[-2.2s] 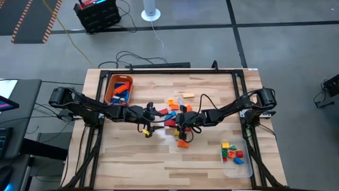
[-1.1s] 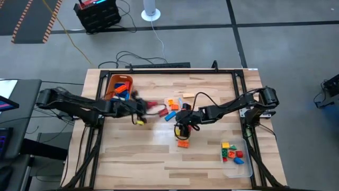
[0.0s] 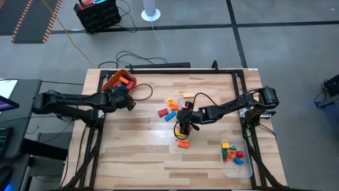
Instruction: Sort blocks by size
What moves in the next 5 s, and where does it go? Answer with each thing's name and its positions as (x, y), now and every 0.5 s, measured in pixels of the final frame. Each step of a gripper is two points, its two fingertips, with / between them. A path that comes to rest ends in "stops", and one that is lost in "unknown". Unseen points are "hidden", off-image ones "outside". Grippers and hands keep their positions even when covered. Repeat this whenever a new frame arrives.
orange plastic bin: (118, 85) (120, 86) (122, 88) (123, 89) stops
robot's left gripper: (125, 91)/(128, 93) (119, 93)/(123, 97) (128, 102)/(133, 107) (133, 100)/(138, 105) (146, 103)/(149, 110) (162, 110)/(163, 118) (162, 109)/(164, 115) (164, 111)/(165, 113) (146, 95)/(147, 95) (120, 92)/(122, 94) (138, 94)/(142, 100)
robot's right gripper: (176, 122)/(178, 114) (174, 123)/(176, 116) (173, 123)/(174, 116) (173, 124)/(174, 116) (174, 123)/(175, 116) (184, 118)/(186, 111) (183, 119)/(185, 111) (183, 119)/(185, 112) (182, 119)/(184, 111) (180, 120)/(182, 112) (180, 113)/(182, 106)

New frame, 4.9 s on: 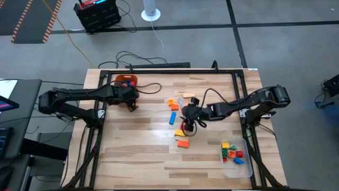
small yellow-orange brick: (171, 102) (171, 102) (171, 103) (171, 104) (167, 105) (172, 115) (175, 120) (176, 122) (181, 127) (200, 141) hidden
robot's left gripper: (128, 92)/(133, 98) (163, 103)/(165, 110) (169, 99)/(171, 105) (173, 101)/(173, 107) (169, 104)/(169, 107) (174, 116)/(173, 119) (178, 118)/(177, 121) (179, 122)/(177, 125) (175, 110)/(172, 119) (168, 115)/(167, 124) (168, 116)/(166, 126)
robot's right gripper: (180, 117)/(182, 109) (178, 115)/(181, 108) (178, 118)/(181, 111) (178, 118)/(181, 111) (180, 123)/(180, 115) (177, 121)/(176, 112) (177, 124)/(176, 116) (172, 122)/(172, 117) (175, 124)/(175, 120) (208, 149)/(209, 145) (229, 152)/(232, 148)

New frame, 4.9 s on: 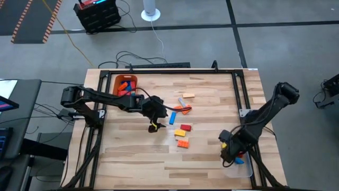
long orange studded brick: (183, 144) (183, 144) (183, 144) (184, 144) (183, 144) (184, 142) (187, 136) (188, 130) (188, 127) (184, 126) hidden
robot's left gripper: (168, 116)/(166, 126) (169, 121)/(166, 131) (179, 138)/(176, 148) (183, 142)/(180, 151) (183, 142)/(181, 150) (183, 139)/(182, 144) (185, 133)/(185, 136) (189, 125)/(189, 128) (189, 126)/(189, 129) (185, 126)/(185, 129) (154, 104)/(155, 107)
robot's right gripper: (229, 152)/(232, 148) (227, 158)/(232, 152) (207, 134)/(211, 128) (206, 133)/(210, 127) (206, 132)/(210, 126) (202, 134)/(205, 127) (198, 138)/(201, 131) (197, 136)/(199, 128) (191, 133)/(192, 125) (198, 130)/(200, 123) (203, 127)/(206, 120)

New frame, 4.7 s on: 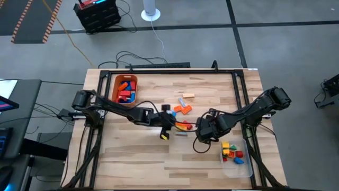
long orange studded brick: (182, 125) hidden hidden hidden (121, 92) stops
long yellow block: (181, 128) (181, 128) (181, 128) (181, 128) (181, 128) (181, 127) (181, 125) (179, 125) (176, 127) (171, 128) (163, 127)
robot's left gripper: (177, 121)/(177, 124) (136, 99)/(137, 101) (118, 92)/(121, 95) (128, 89)/(133, 94) (154, 105)/(157, 112) (156, 108)/(159, 115) (156, 107)/(159, 115) (159, 116)/(160, 124) (163, 120)/(163, 128) (163, 122)/(163, 130) (165, 124)/(165, 133)
robot's right gripper: (203, 128)/(205, 121) (201, 127)/(205, 119) (198, 124)/(202, 117) (183, 133)/(184, 125) (177, 132)/(179, 124) (176, 130)/(178, 123) (179, 128)/(181, 122) (177, 125)/(179, 120) (174, 128)/(175, 122) (168, 132)/(169, 126) (161, 129)/(161, 122)

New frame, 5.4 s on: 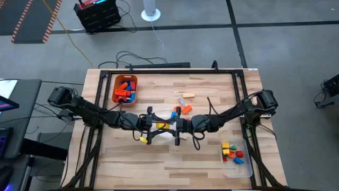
long yellow block: (163, 126) (163, 126) (161, 123) (159, 120) hidden hidden hidden hidden hidden (130, 98) (130, 98)
thin pale grey block: (180, 136) (180, 136) (180, 136) (180, 136) (180, 136) (180, 136) (180, 136) (177, 135) (173, 134) stops
robot's left gripper: (166, 122)/(166, 131) (169, 122)/(170, 130) (169, 123)/(169, 128) (154, 107)/(156, 111) (128, 90)/(132, 93) (126, 90)/(132, 95) (136, 92)/(141, 98) (142, 97)/(146, 105) (155, 113)/(155, 122) (166, 127)/(165, 134) (169, 131)/(167, 135)
robot's right gripper: (160, 128)/(161, 122) (160, 130)/(161, 123) (162, 129)/(163, 120) (175, 131)/(176, 122) (174, 137)/(176, 129) (174, 136)/(176, 128) (178, 139)/(180, 131) (178, 138)/(179, 133) (173, 134)/(174, 129) (169, 137)/(169, 132) (169, 136)/(169, 132)

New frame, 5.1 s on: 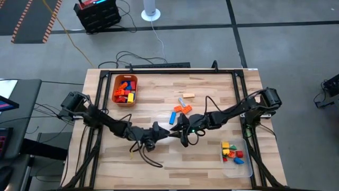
thin pale grey block: (172, 133) (171, 133) (158, 114) hidden hidden hidden hidden hidden (126, 98) stops
red rectangular block: hidden hidden hidden hidden hidden (189, 123) (188, 125) (187, 127) (186, 129) (182, 135) (179, 141)
robot's left gripper: (170, 133)/(168, 136) (170, 132)/(170, 133) (159, 116)/(159, 117) (126, 88)/(128, 90) (124, 89)/(127, 92) (123, 88)/(129, 94) (124, 89)/(130, 95) (134, 94)/(138, 101) (152, 108)/(152, 117) (165, 122)/(164, 130) (166, 127)/(164, 134)
robot's right gripper: (169, 135)/(169, 131) (169, 136)/(169, 131) (177, 134)/(179, 127) (180, 127)/(183, 120) (180, 127)/(182, 120) (187, 126)/(192, 121) (186, 128)/(191, 123) (188, 130)/(191, 126) (183, 132)/(185, 127) (168, 134)/(169, 129) (165, 136)/(165, 131)

